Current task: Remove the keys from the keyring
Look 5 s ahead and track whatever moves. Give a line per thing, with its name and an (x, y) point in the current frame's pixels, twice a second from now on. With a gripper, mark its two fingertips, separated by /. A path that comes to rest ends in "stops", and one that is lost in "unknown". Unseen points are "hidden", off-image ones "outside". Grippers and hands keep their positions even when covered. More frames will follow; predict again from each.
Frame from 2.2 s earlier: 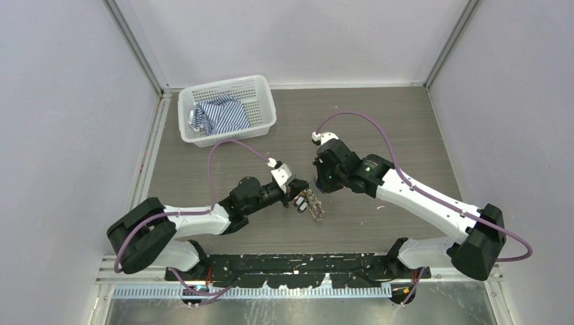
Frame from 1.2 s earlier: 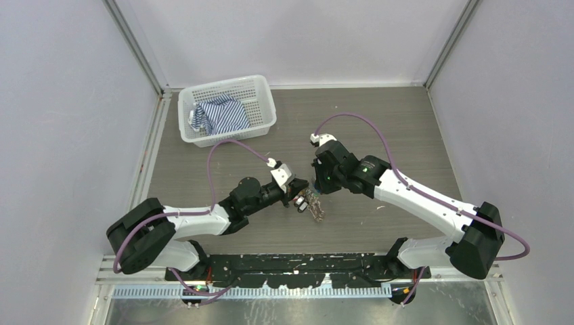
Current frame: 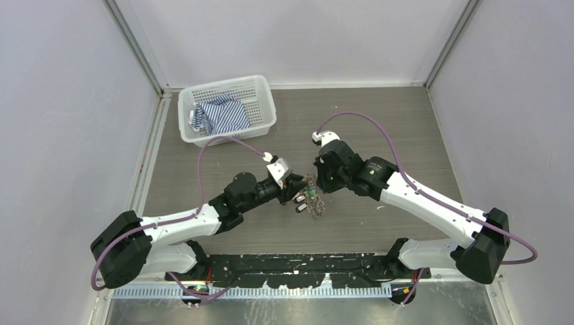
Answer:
key with blue tag: (318, 186) (316, 184) (312, 182) (312, 183) (313, 183) hidden hidden hidden hidden hidden (338, 195)
robot's right gripper: (320, 184)/(320, 183) (320, 182)/(320, 182) (316, 183)/(317, 183) (316, 183)/(316, 182) (318, 182)/(318, 182) (320, 182)/(321, 181) (321, 181)/(322, 181) (333, 183)/(334, 182) (341, 185)/(341, 185) stops

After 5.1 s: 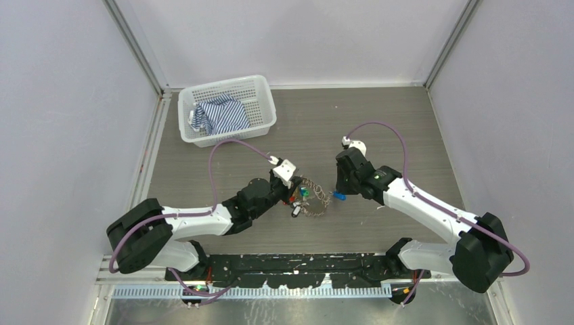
large metal keyring with tagged keys: (311, 198) (312, 199) (315, 202) (312, 209) (311, 210) (313, 209) (312, 210) (311, 204) (311, 203) (316, 207) (320, 211)
robot's left gripper: (300, 178)/(301, 178) (301, 178)/(301, 179) (306, 182)/(306, 182) (308, 187)/(308, 188) (307, 187)/(307, 187) (306, 188)/(306, 188) (303, 185)/(304, 186) (290, 176)/(294, 180) (290, 190)/(294, 194) (288, 190)/(293, 195) (284, 190)/(290, 200)
robot's right gripper: (338, 187)/(344, 187) (327, 181)/(349, 181) (320, 176)/(344, 176) (314, 184)/(331, 184) (310, 195)/(324, 193) (309, 191)/(313, 191) (310, 191)/(311, 191) (312, 189)/(313, 189) (311, 190)/(312, 189) (311, 191)/(312, 190) (315, 194)/(315, 193)

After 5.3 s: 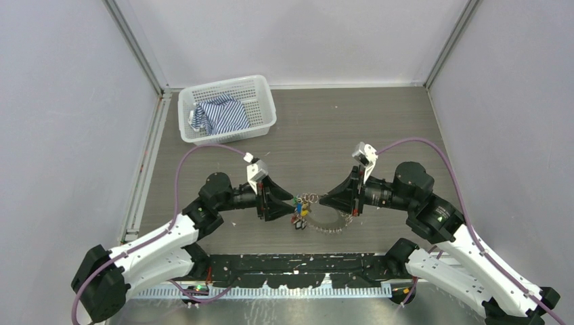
large metal keyring with tagged keys: (323, 214) (319, 215) (318, 215) (316, 213) (314, 212) (308, 201) (302, 189) (302, 188) (301, 188) stops
robot's left gripper: (294, 198)/(297, 209) (289, 201)/(290, 217) (294, 200)/(294, 215) (300, 199)/(300, 214) (304, 209)/(303, 214) (300, 199)/(301, 202) (293, 190)/(295, 193) (293, 190)/(295, 193) (293, 189)/(295, 192) (291, 189)/(293, 192) (292, 194)/(294, 197)
robot's right gripper: (319, 199)/(319, 198) (316, 201)/(316, 200) (314, 200)/(314, 199) (311, 198)/(311, 196) (310, 196)/(310, 195) (308, 189)/(318, 178) (311, 185)/(322, 175) (296, 189)/(306, 179) (294, 185)/(300, 180) (301, 185)/(301, 184) (302, 189)/(303, 188)

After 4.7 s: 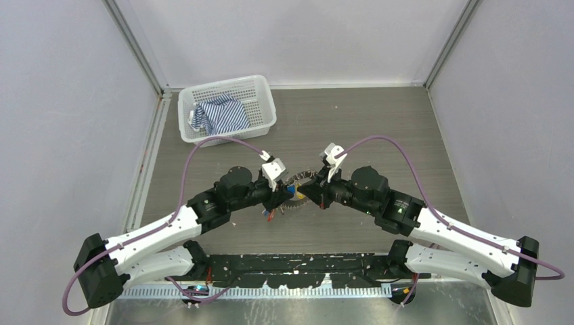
large metal keyring with tagged keys: (299, 189) (300, 195) (303, 199) (302, 195) (301, 203) (302, 216) (308, 222) (309, 219) (306, 218) stops
robot's left gripper: (291, 191)/(293, 194) (292, 194)/(294, 197) (296, 199)/(298, 203) (292, 194)/(299, 204) (292, 188)/(297, 197) (296, 187)/(300, 194) (301, 193)/(303, 198) (305, 195)/(307, 202) stops
robot's right gripper: (299, 188)/(299, 187) (305, 189)/(306, 189) (308, 189)/(308, 189) (307, 192)/(308, 192) (310, 192)/(310, 192) stops

